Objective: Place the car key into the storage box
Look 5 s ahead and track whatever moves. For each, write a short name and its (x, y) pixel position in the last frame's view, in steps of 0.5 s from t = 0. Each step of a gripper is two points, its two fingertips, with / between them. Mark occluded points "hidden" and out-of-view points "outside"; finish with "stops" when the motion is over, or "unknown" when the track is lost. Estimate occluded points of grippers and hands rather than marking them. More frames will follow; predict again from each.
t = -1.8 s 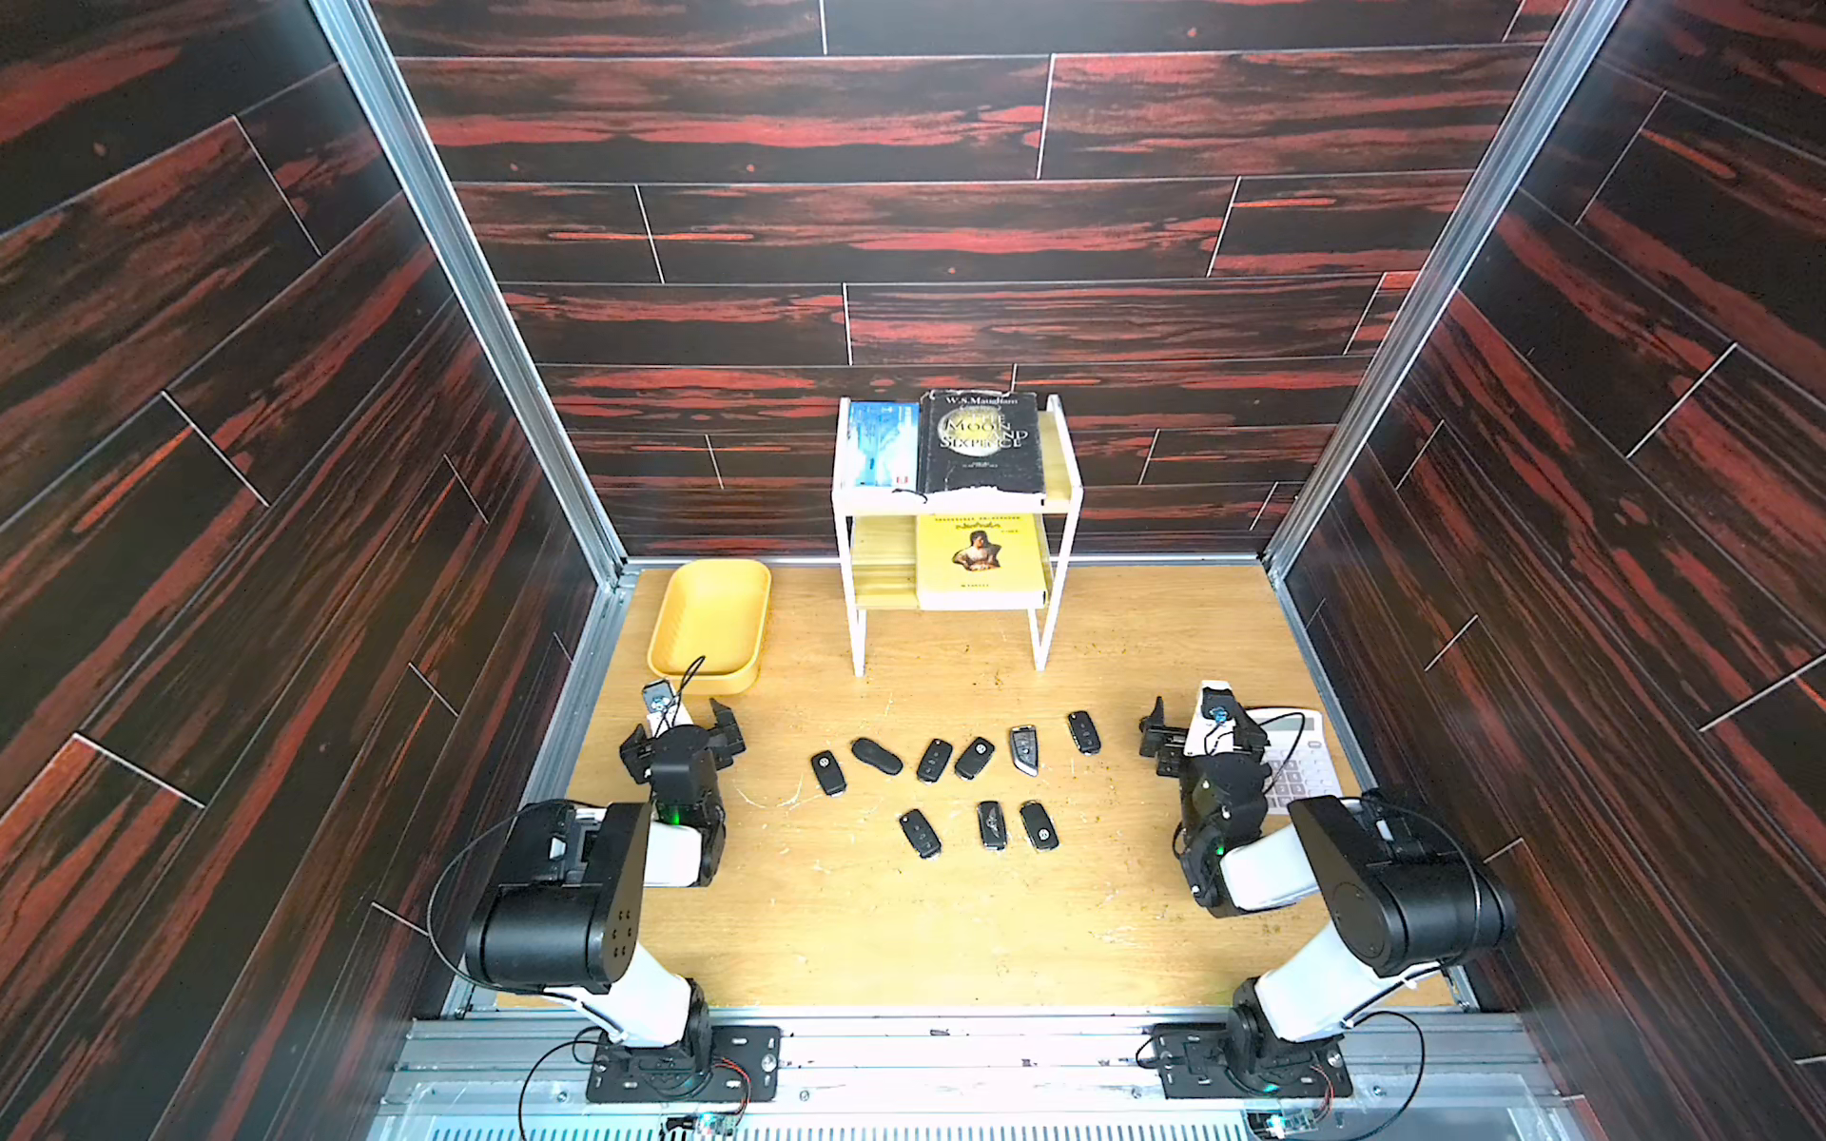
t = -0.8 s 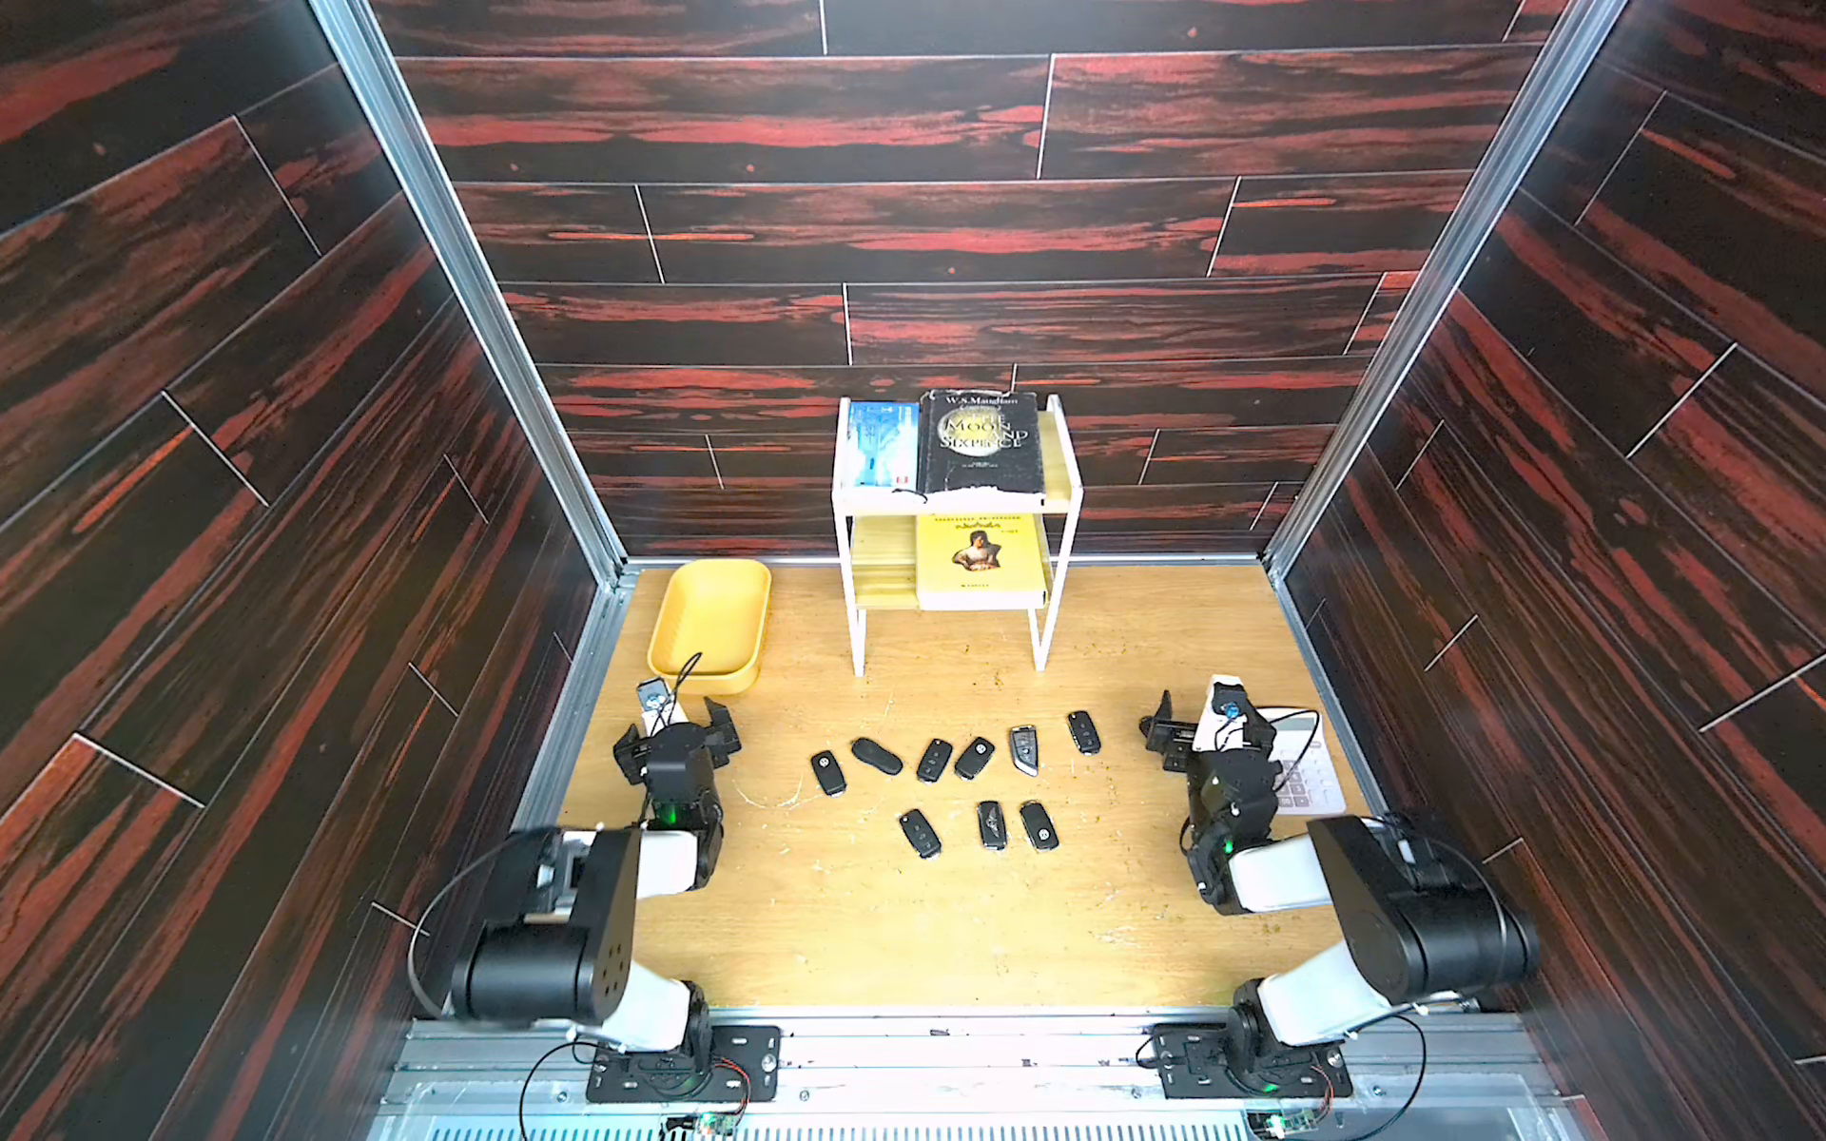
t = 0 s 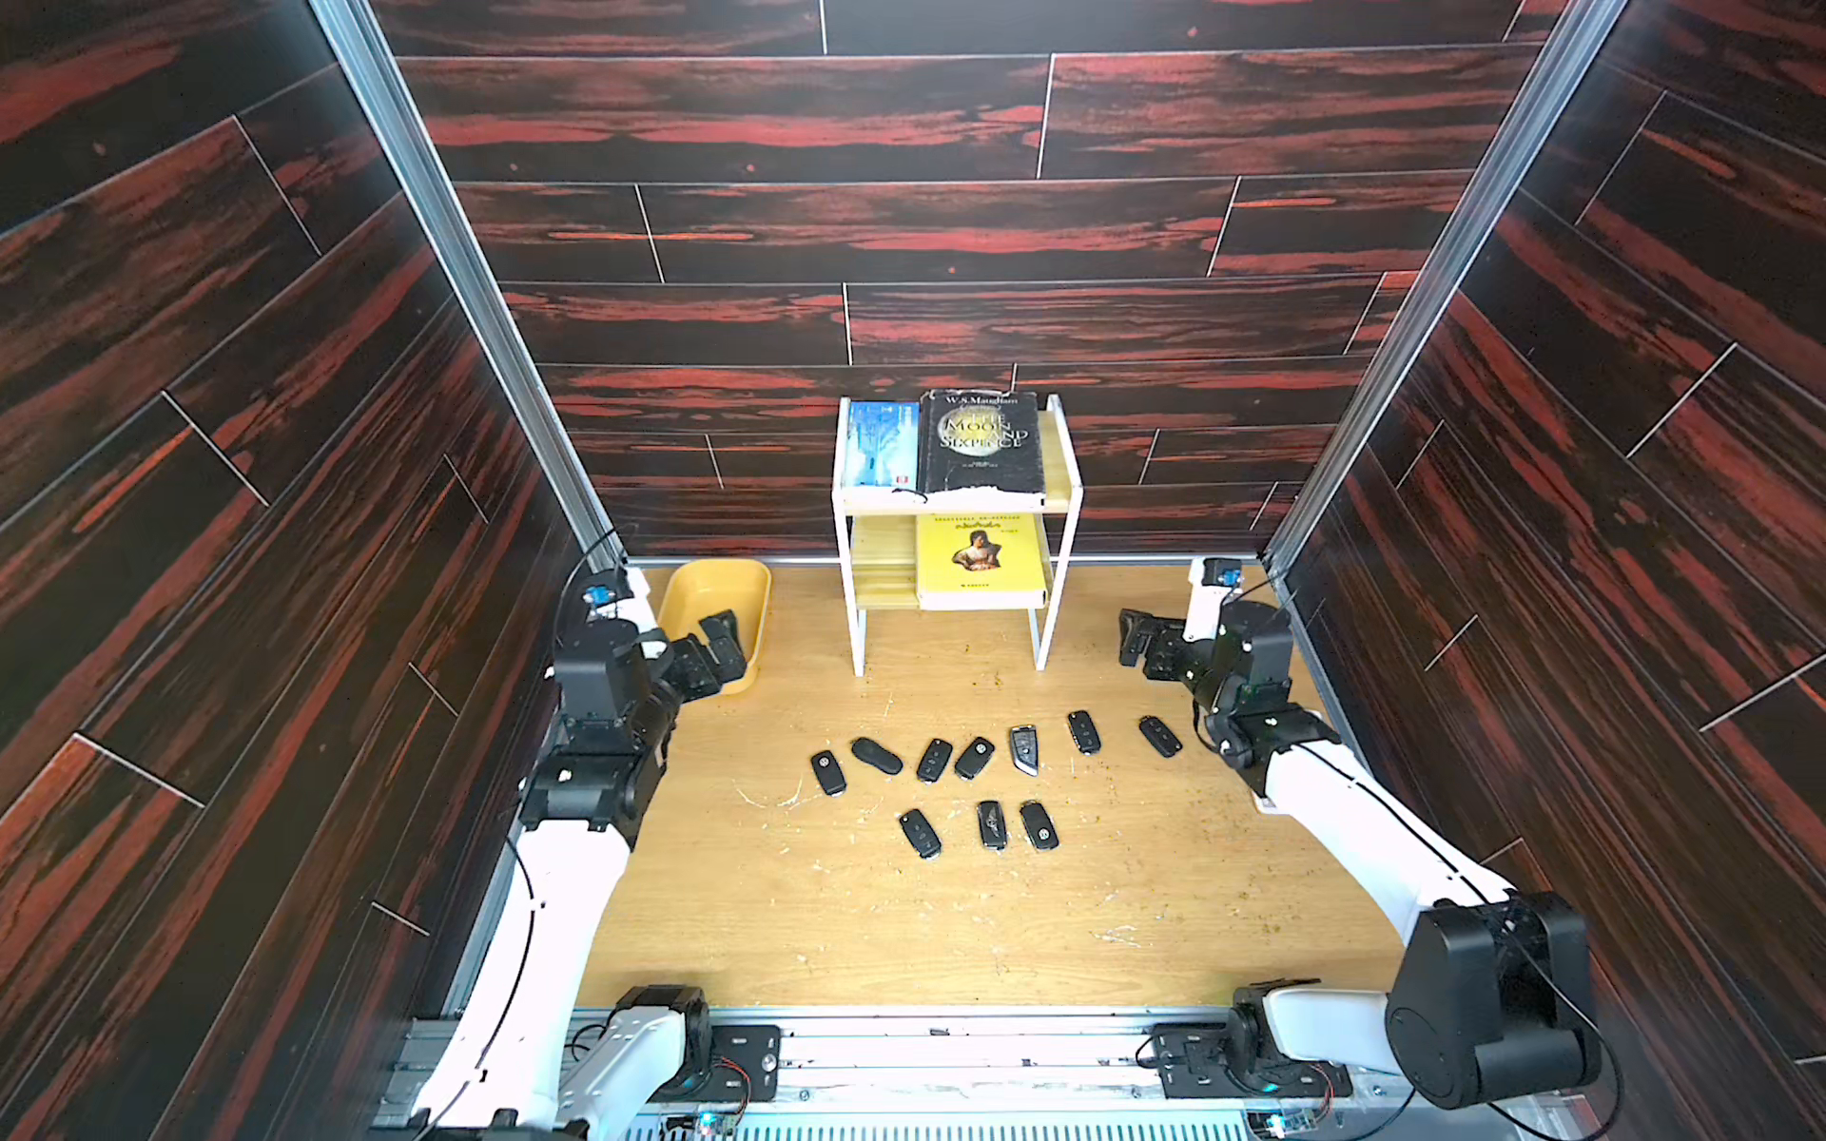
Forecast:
yellow storage box: (710, 625) (710, 625) (710, 625) (710, 625) (710, 625) (710, 625) (710, 625) (706, 627) (722, 617) (731, 627) (738, 665)
robot's left gripper: (658, 640)/(731, 617) (782, 668)/(812, 633) (778, 661)/(809, 618) (699, 681)/(746, 664) (649, 666)/(696, 648) (635, 637)/(686, 618) (630, 652)/(680, 633) (623, 648)/(659, 634) (672, 638)/(678, 636) (679, 642)/(684, 640) (691, 690)/(697, 689)
robot's right gripper: (1121, 614)/(1190, 619) (1069, 649)/(1103, 653) (1049, 725)/(1072, 745) (1006, 745)/(1057, 748) (1005, 774)/(1059, 774) (1005, 782)/(1058, 782) (1014, 792)/(1074, 784) stops

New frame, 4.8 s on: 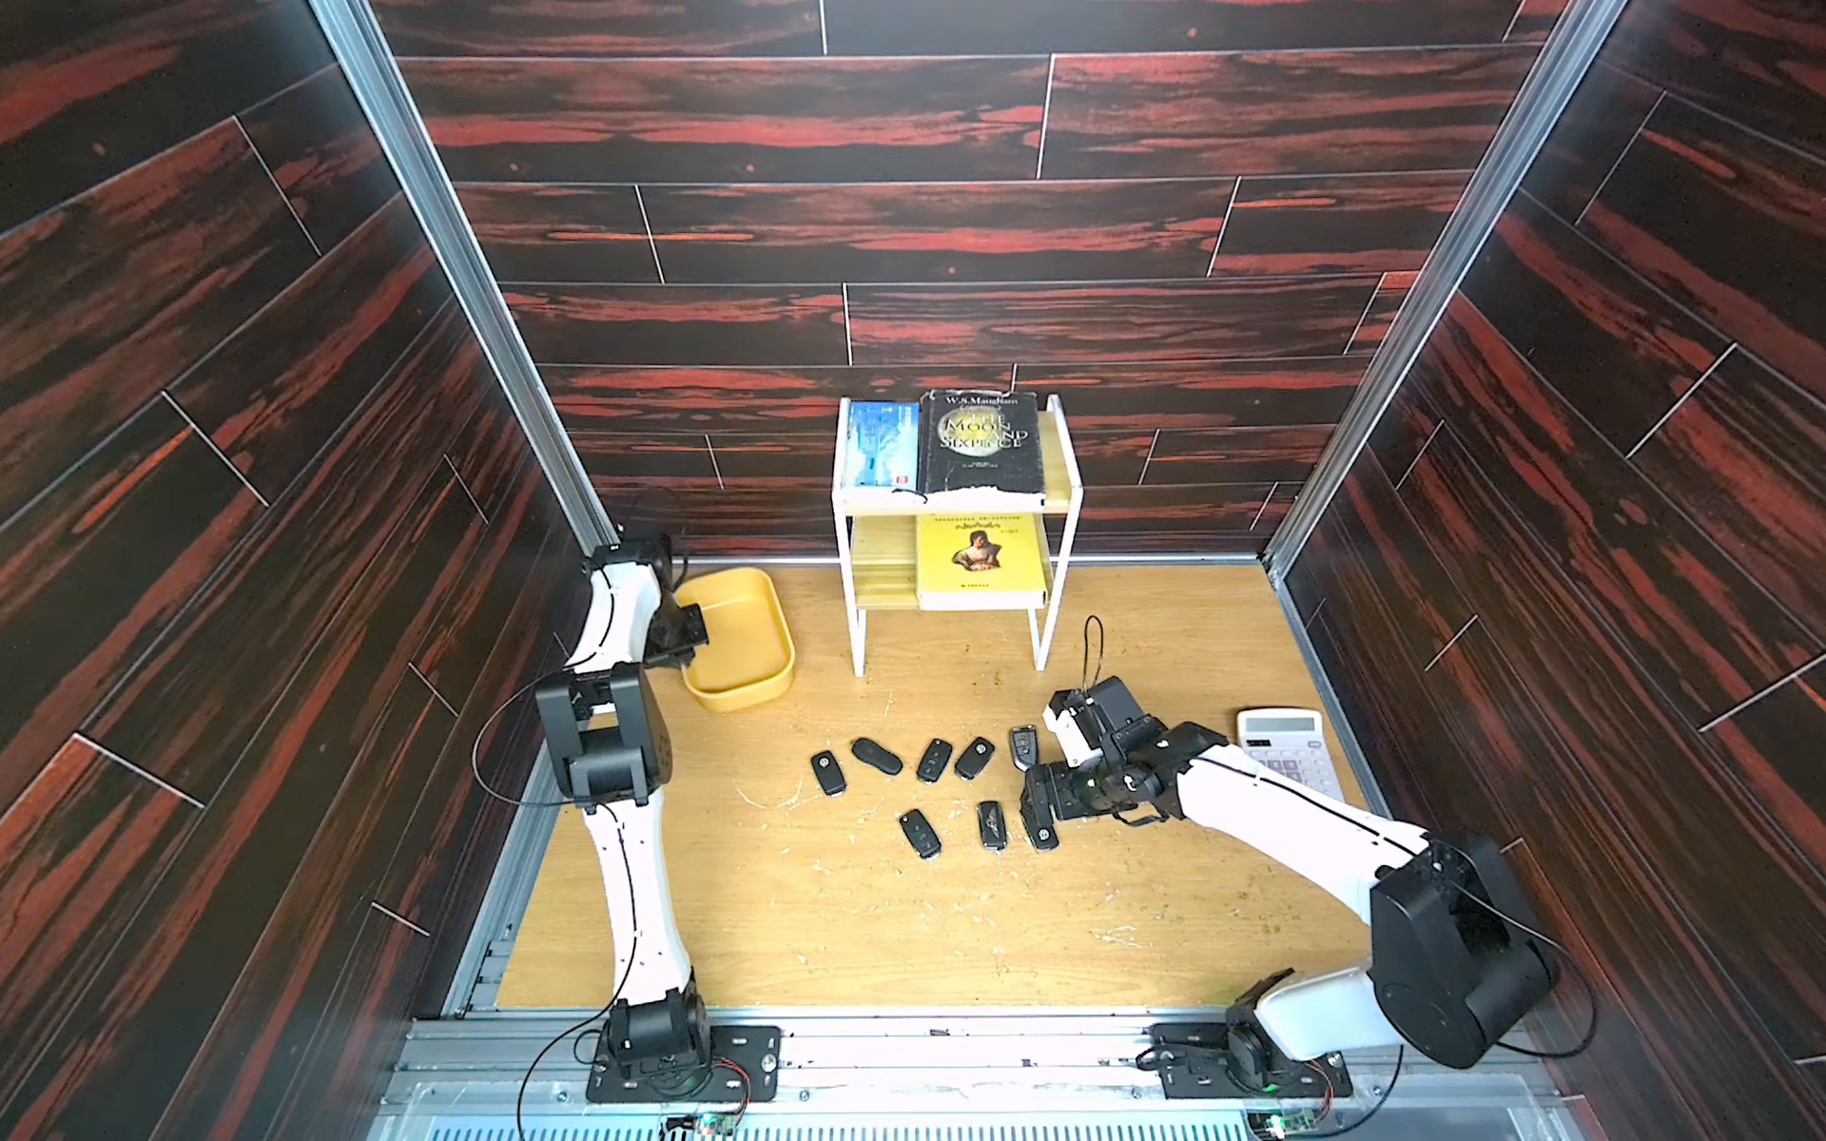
yellow storage box: (733, 639) (745, 705) (739, 756) (746, 785) (756, 794) (758, 803) (756, 822) stops
robot's left gripper: (685, 666)/(690, 664) (686, 734)/(692, 732) (672, 788)/(679, 785) (688, 824)/(694, 820) (713, 841)/(718, 836) (711, 860)/(717, 855) (704, 885)/(710, 880) (706, 890)/(712, 885) (689, 904)/(730, 872) (673, 875)/(738, 822) (634, 725)/(701, 674)
robot's right gripper: (1023, 803)/(1079, 794) (1022, 797)/(1078, 787) (1022, 795)/(1080, 785) (1023, 800)/(1081, 789) (1021, 802)/(1079, 790) (1020, 802)/(1079, 791) (1016, 800)/(1075, 790) (1017, 802)/(1076, 791) (1015, 807)/(1075, 795) (1015, 808)/(1075, 796) (986, 780)/(1044, 765)

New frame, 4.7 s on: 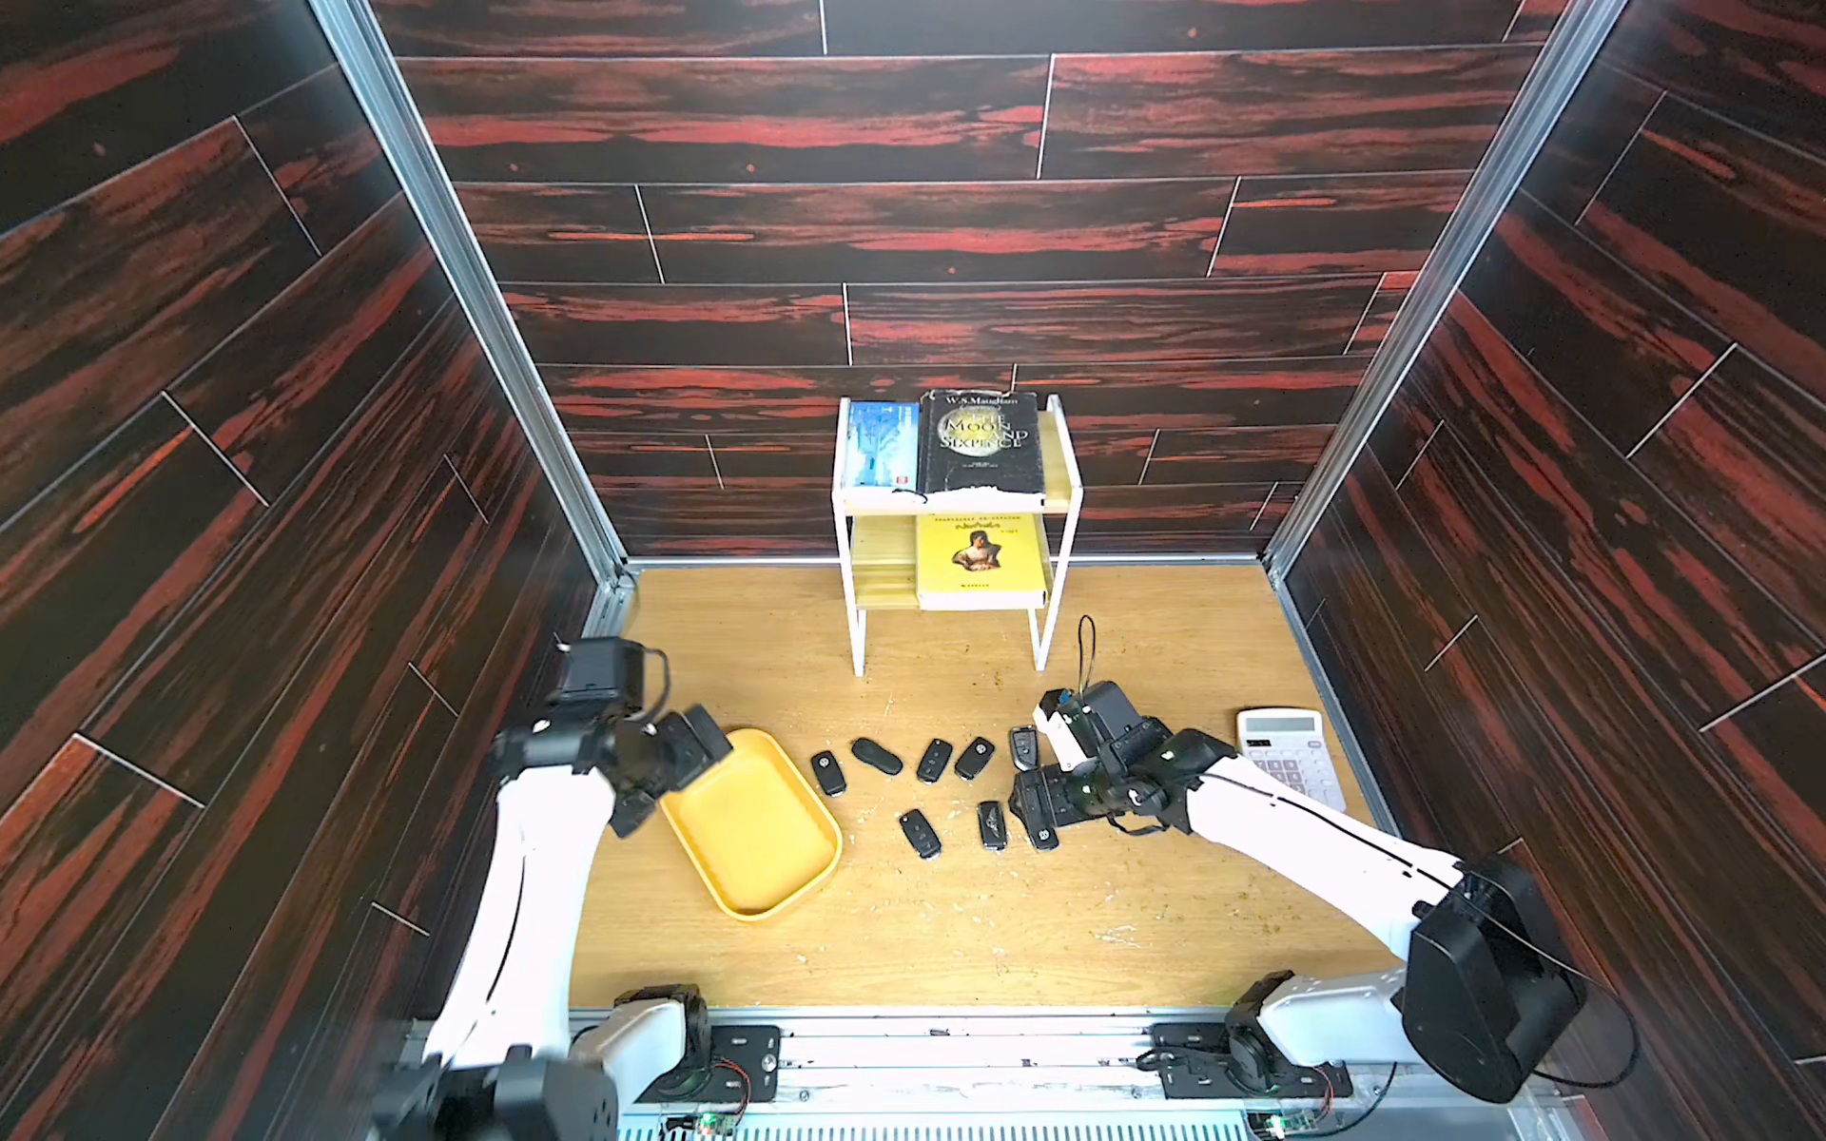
black rectangular car key: (827, 770) (827, 770) (827, 770) (827, 770) (827, 770) (827, 770) (826, 767) (821, 755) (794, 757) (771, 783) (759, 815)
robot's left gripper: (653, 804)/(720, 750) (639, 722)/(708, 674) (636, 728)/(709, 684) (635, 737)/(709, 693) (642, 755)/(715, 711) (639, 763)/(713, 720) (639, 762)/(713, 720) (637, 765)/(711, 723) (580, 777)/(654, 730) (615, 829)/(663, 778) (645, 813)/(679, 771)
robot's right gripper: (1011, 806)/(1071, 792) (948, 771)/(1002, 752) (862, 778)/(912, 751) (809, 779)/(856, 749) (806, 773)/(847, 746) (808, 777)/(840, 755) (816, 774)/(837, 760) (816, 751)/(837, 737) (773, 741)/(796, 723) (751, 798)/(772, 780) (725, 819)/(745, 802)

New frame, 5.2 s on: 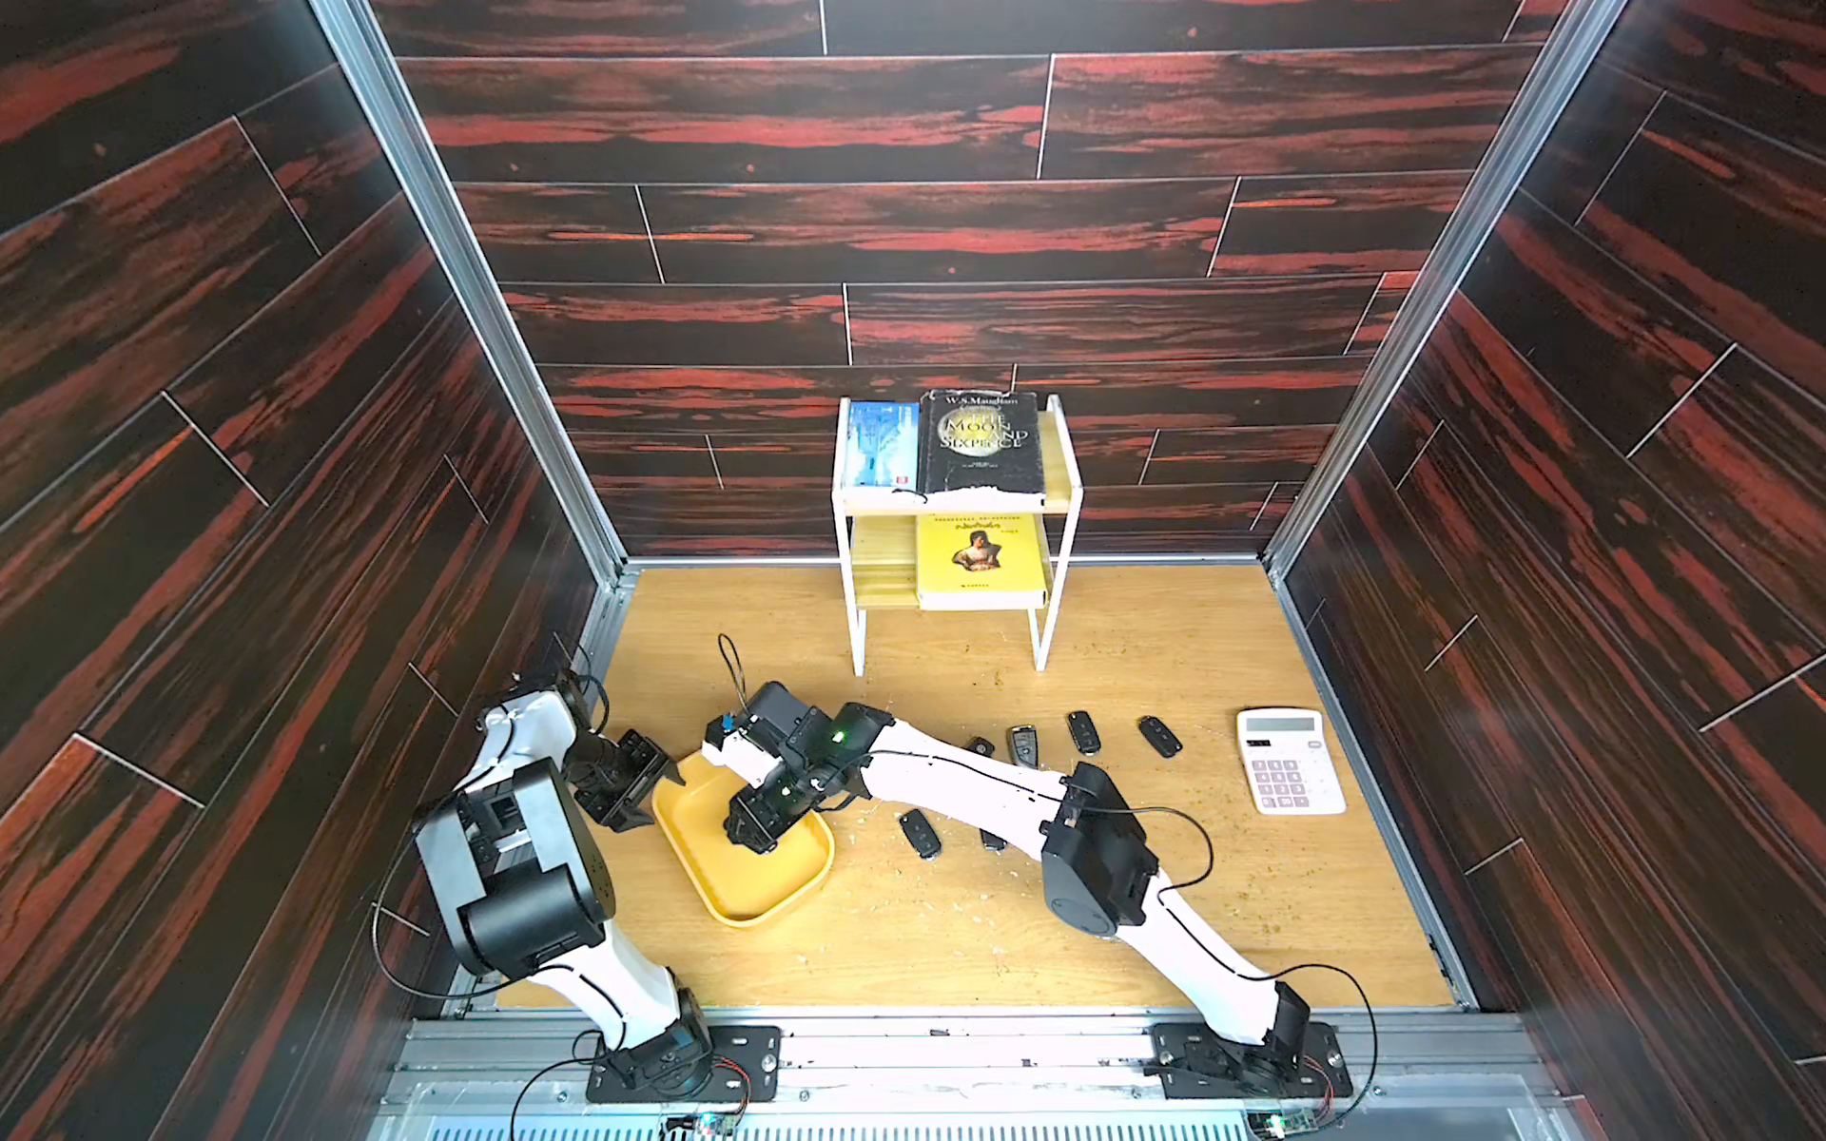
yellow storage box: (742, 830) (742, 830) (745, 827) (751, 824) (753, 824) (753, 822) (753, 822) (753, 822) (758, 818) (769, 809) (785, 793)
black rectangular car key: (753, 827) (756, 831) (747, 810) (736, 810) (742, 807) (742, 807) (742, 807) (742, 807) (748, 802) (761, 791) (779, 776)
robot's left gripper: (653, 819)/(682, 782) (652, 819)/(682, 783) (652, 819)/(683, 782) (654, 818)/(684, 782) (655, 818)/(685, 782) (659, 817)/(689, 782) (664, 816)/(695, 782) (672, 813)/(697, 790) (670, 785)/(694, 763) (690, 771)/(715, 750) (707, 747)/(732, 728)
robot's right gripper: (732, 836)/(751, 820) (737, 841)/(756, 826) (724, 809)/(743, 793) (705, 812)/(740, 781) (709, 804)/(746, 769) (709, 769)/(753, 728) (842, 745)/(893, 708) (937, 747)/(991, 724) (963, 759)/(1017, 740) (990, 753)/(1045, 739) (1002, 762)/(1056, 750)

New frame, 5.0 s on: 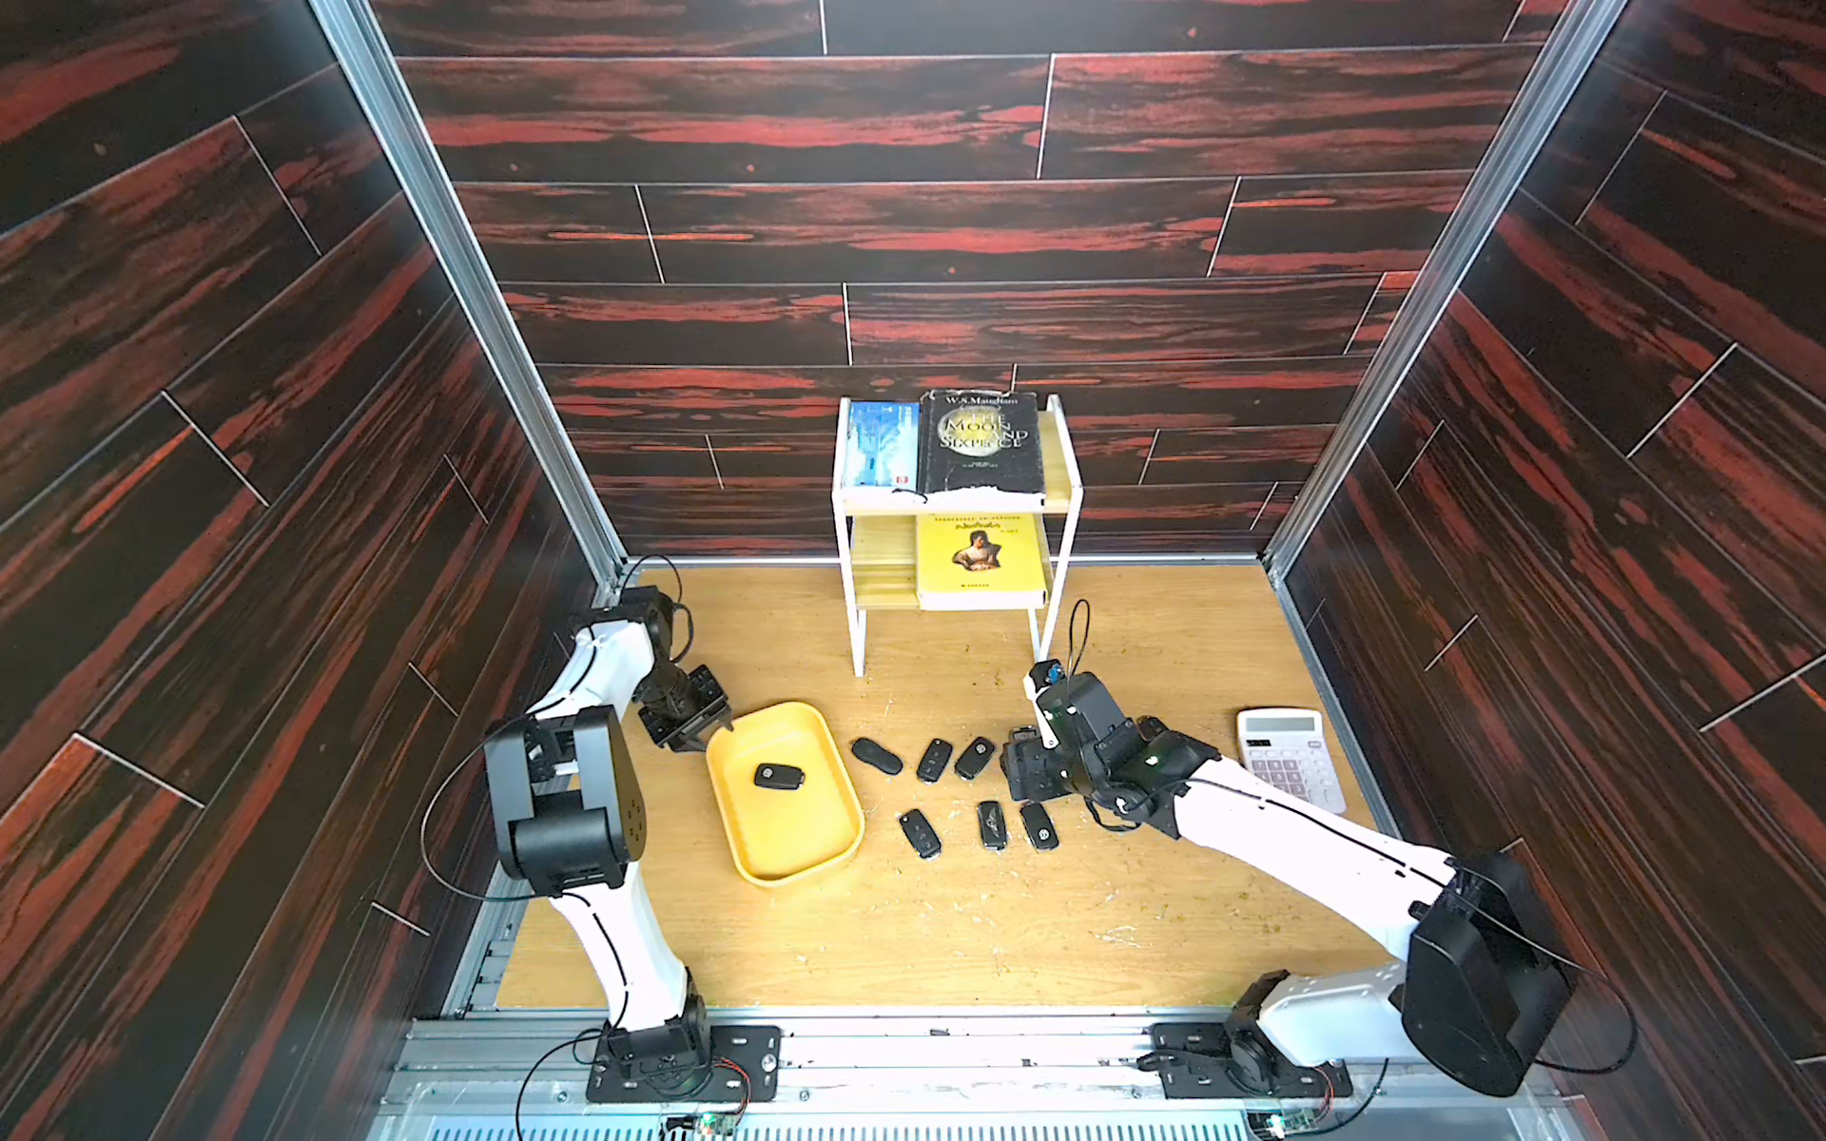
black oval car key: (876, 756) (876, 756) (876, 756) (876, 756) (876, 756) (876, 756) (884, 744) (896, 727) (908, 727) (917, 750) (918, 749)
robot's left gripper: (707, 747)/(732, 728) (713, 733)/(739, 715) (708, 736)/(756, 703) (696, 719)/(754, 680) (689, 691)/(744, 646) (695, 695)/(747, 649) (698, 712)/(751, 667) (715, 693)/(766, 663) (758, 666)/(818, 703) (824, 722)/(866, 799) (858, 738)/(892, 819)
robot's right gripper: (1002, 762)/(1056, 750) (979, 770)/(1030, 755) (921, 741)/(966, 723) (887, 755)/(930, 733) (871, 771)/(912, 748) (857, 770)/(892, 746) (869, 763)/(887, 750) (870, 716)/(891, 705) (899, 738)/(915, 735) (908, 746)/(910, 750) (907, 740)/(903, 749)

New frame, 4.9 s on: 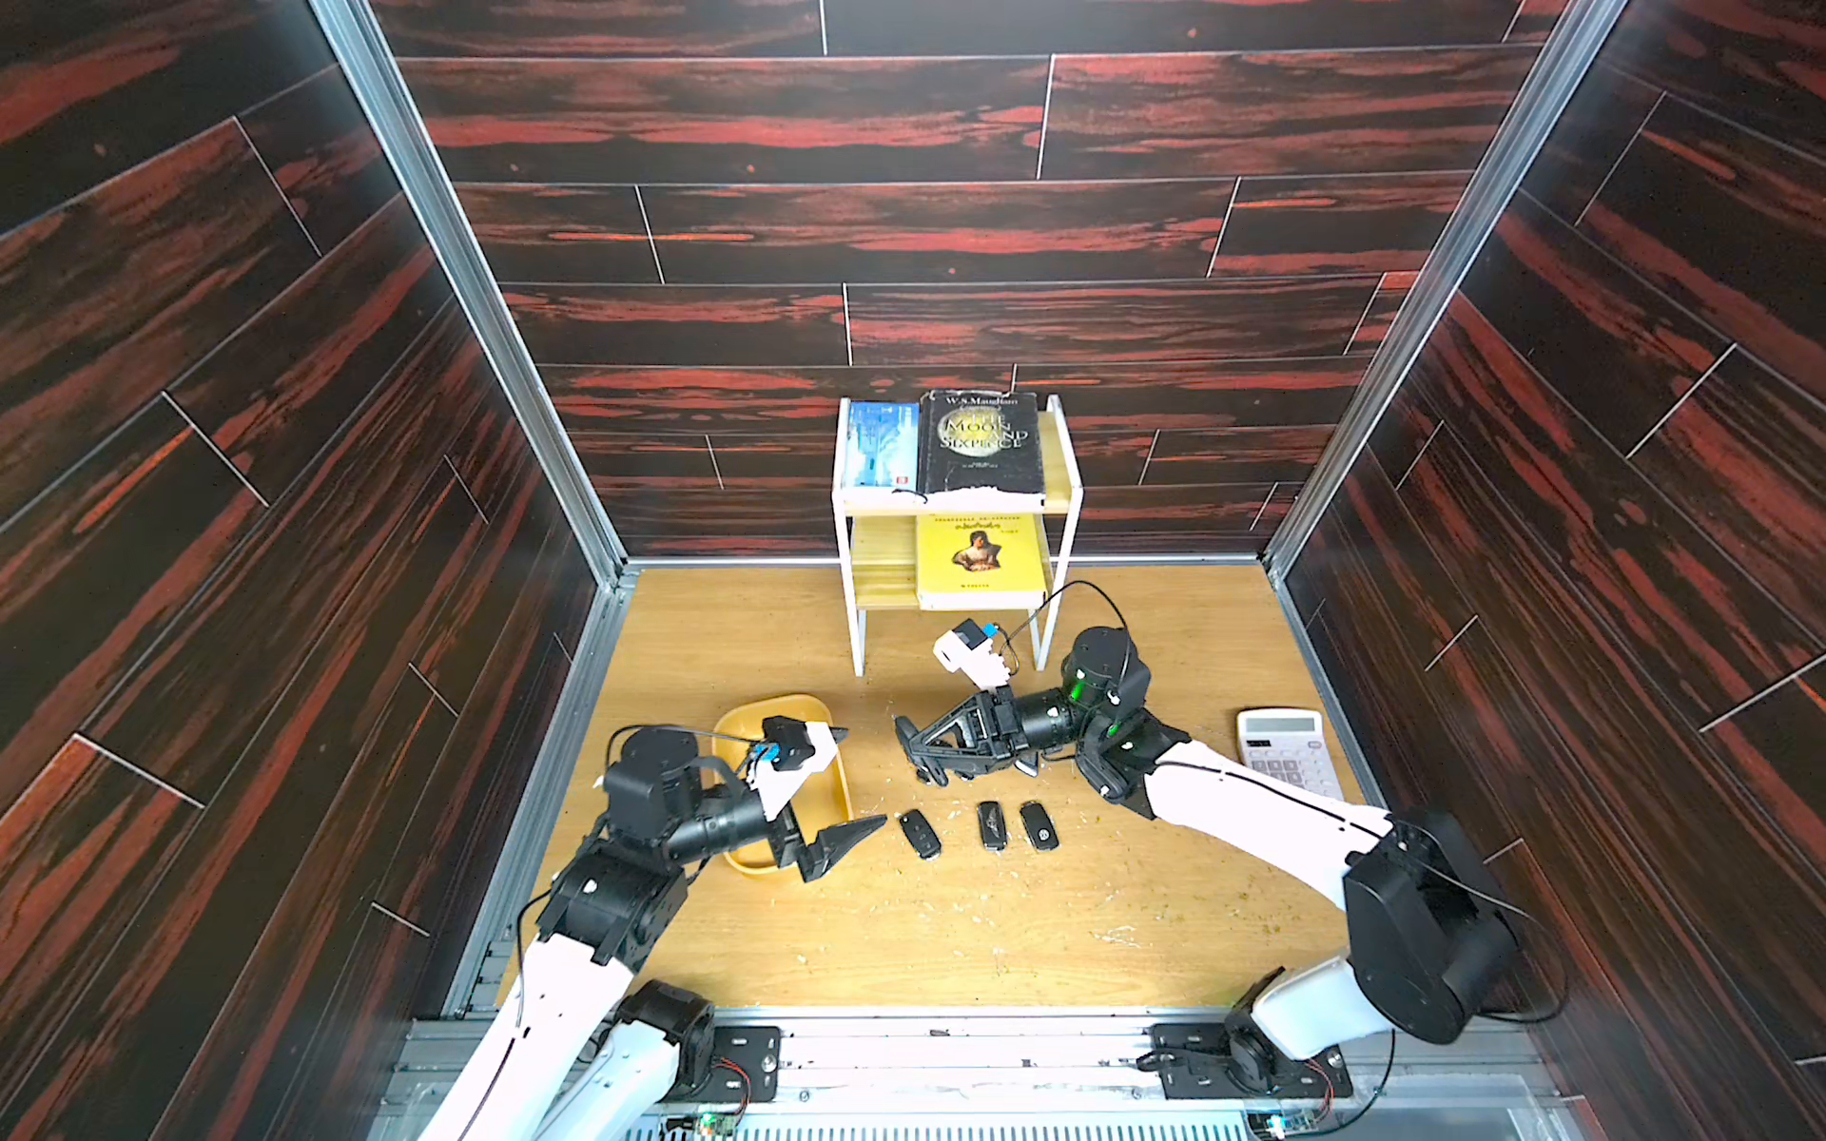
black oval car key: (922, 750) (907, 747) (904, 751) (902, 757) (900, 763) (897, 764) (894, 766) (887, 769) (880, 769) stops
robot's left gripper: (848, 735)/(884, 817) (868, 721)/(902, 805) (877, 722)/(909, 806) (876, 704)/(912, 787) (891, 712)/(924, 797) (895, 720)/(924, 794) (897, 726)/(922, 793) (897, 741)/(915, 787) (893, 741)/(910, 783) (887, 736)/(905, 773) (883, 738)/(899, 768)
robot's right gripper: (911, 746)/(908, 754) (897, 741)/(891, 752) (895, 746)/(886, 757) (896, 748)/(887, 759) (889, 753)/(881, 765) (889, 751)/(880, 763) (886, 754)/(877, 766) (882, 752)/(873, 766) (879, 747)/(871, 759) stops

